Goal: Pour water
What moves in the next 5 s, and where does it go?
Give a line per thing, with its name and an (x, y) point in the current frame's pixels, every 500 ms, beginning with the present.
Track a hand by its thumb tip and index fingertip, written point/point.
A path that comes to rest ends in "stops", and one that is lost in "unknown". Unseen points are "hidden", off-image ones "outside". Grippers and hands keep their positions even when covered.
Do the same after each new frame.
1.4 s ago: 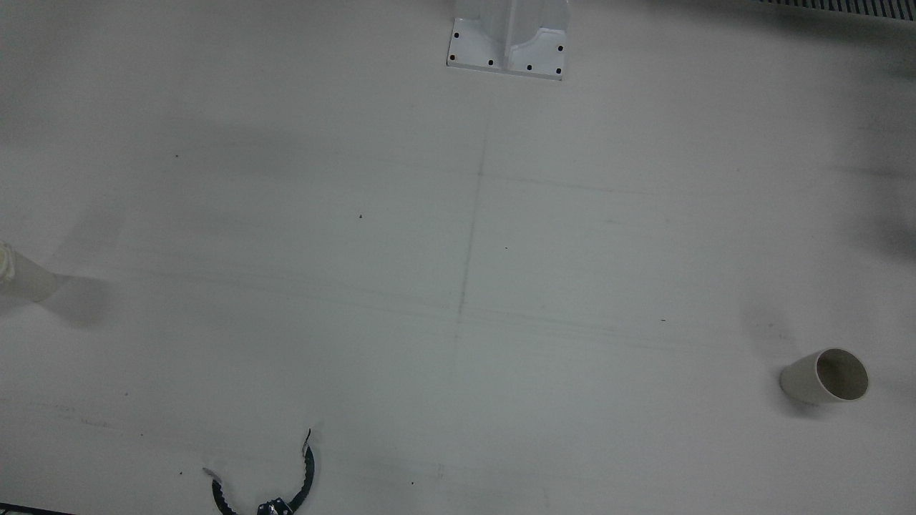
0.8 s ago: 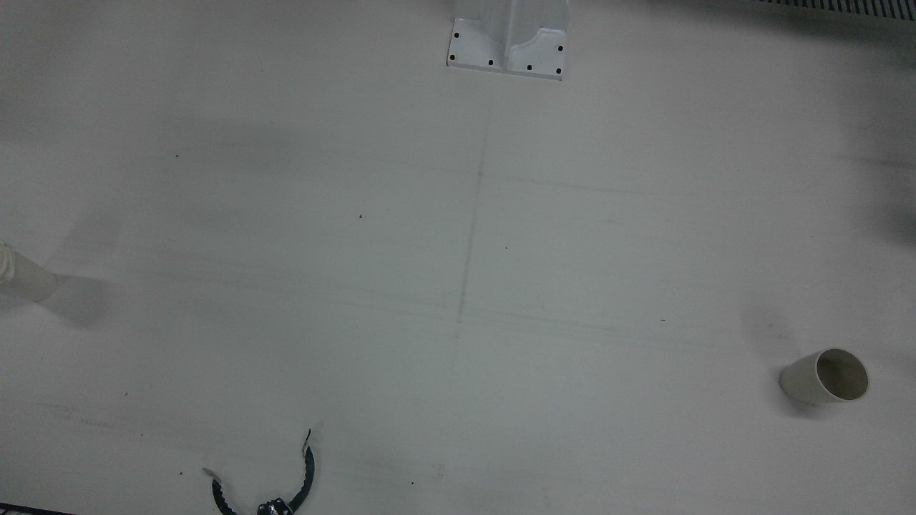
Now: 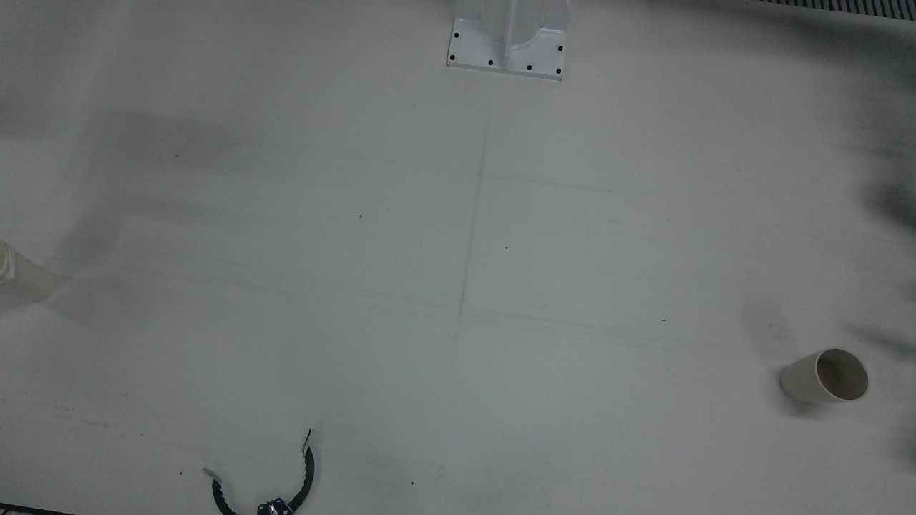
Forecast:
beige cup: (824, 376) (824, 376) (824, 376) (824, 376) (823, 374) (822, 371) (817, 368) (813, 365) stops
right robot hand: outside outside outside (814, 315)/(833, 440) (795, 326)/(816, 410) (780, 335)/(803, 389) (774, 343)/(798, 387) (770, 349)/(794, 386) (768, 348)/(792, 385) stops

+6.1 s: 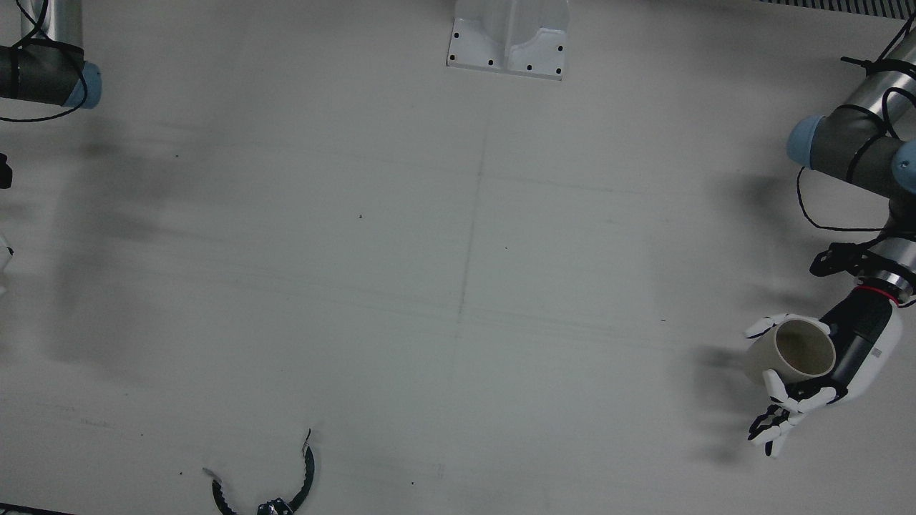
beige cup: (790, 351) (645, 311) (512, 275) (474, 270) (462, 269) (533, 283) (604, 297) (718, 327) (756, 337) (788, 345) (809, 351)
right robot hand: (746, 335)/(767, 372) (622, 290)/(617, 329) (508, 250)/(481, 292) (472, 243)/(442, 289) (458, 241)/(429, 290) (516, 258)/(502, 301) (573, 276)/(575, 312) (680, 307)/(694, 343) (721, 304)/(732, 354) (758, 298)/(766, 363) (781, 295)/(787, 369)

